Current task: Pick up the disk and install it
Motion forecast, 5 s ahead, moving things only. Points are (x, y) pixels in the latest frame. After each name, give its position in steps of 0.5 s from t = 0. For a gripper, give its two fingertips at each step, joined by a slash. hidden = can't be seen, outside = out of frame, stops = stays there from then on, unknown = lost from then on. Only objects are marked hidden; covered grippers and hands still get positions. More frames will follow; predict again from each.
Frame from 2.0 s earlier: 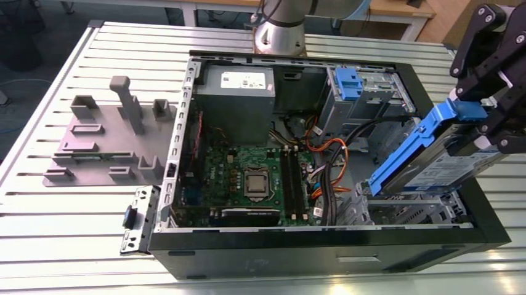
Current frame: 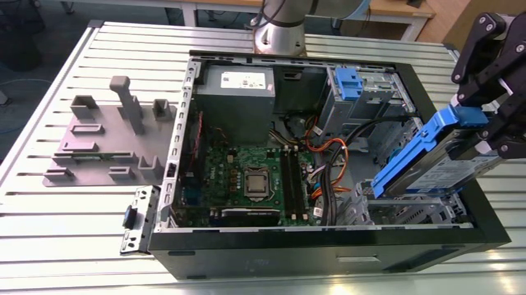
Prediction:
hard disk in blue caddy: (450, 157) (449, 158) (447, 159) (445, 159) (443, 160) (442, 160) (441, 159) stops
gripper: (445, 130)/(457, 153) (445, 131)/(456, 154) (443, 132)/(454, 154) (440, 133)/(451, 155) (438, 133)/(449, 155) (436, 131)/(447, 154) (436, 132)/(446, 154) stops

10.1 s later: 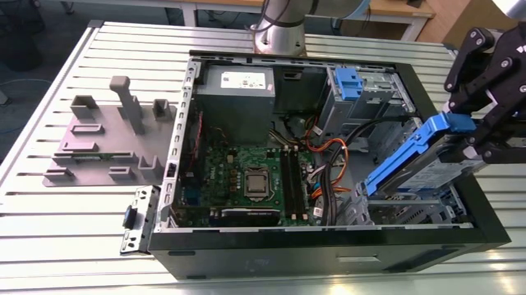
hard disk in blue caddy: (441, 161) (440, 161) (438, 163) (435, 165) (431, 168) (429, 170) (426, 173) (423, 175) (421, 176) stops
gripper: (438, 134)/(447, 156) (436, 134)/(446, 156) (435, 136)/(445, 158) (433, 139)/(442, 160) (430, 142)/(439, 163) (427, 144)/(436, 165) (425, 146)/(434, 167) (423, 149)/(431, 169) (421, 151)/(429, 171) stops

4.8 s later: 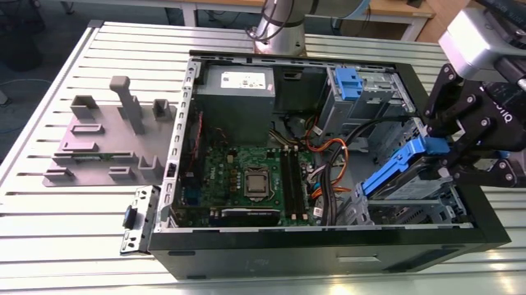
hard disk in blue caddy: (419, 178) (418, 178) (412, 182) (400, 191) (387, 200) (377, 207) stops
gripper: (418, 153)/(426, 174) (417, 154)/(425, 175) (417, 155)/(425, 175) (417, 154)/(425, 175) (416, 152)/(426, 178) (417, 153)/(426, 176) (420, 162)/(422, 167) (421, 165)/(421, 165) stops

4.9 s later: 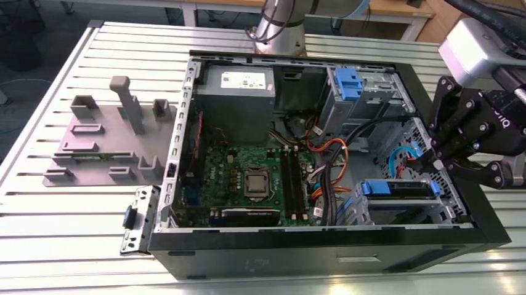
gripper: (422, 166)/(422, 166) (426, 168)/(426, 168) (428, 170)/(428, 170) (430, 173)/(430, 173) (433, 175)/(433, 175) (437, 176)/(437, 176) (439, 176)/(439, 176) (439, 176)/(439, 176) (439, 176)/(439, 176) (438, 173)/(441, 179) (436, 166)/(444, 186)

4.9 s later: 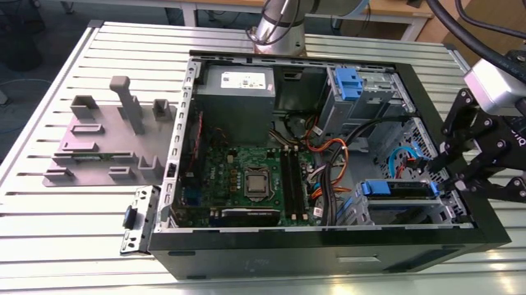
gripper: (436, 167)/(443, 185) (435, 163)/(446, 189) (435, 163)/(446, 189) (436, 160)/(447, 186) (436, 157)/(447, 182) (436, 156)/(447, 180) (435, 155)/(446, 180) (433, 155)/(443, 179) (431, 158)/(441, 181) stops

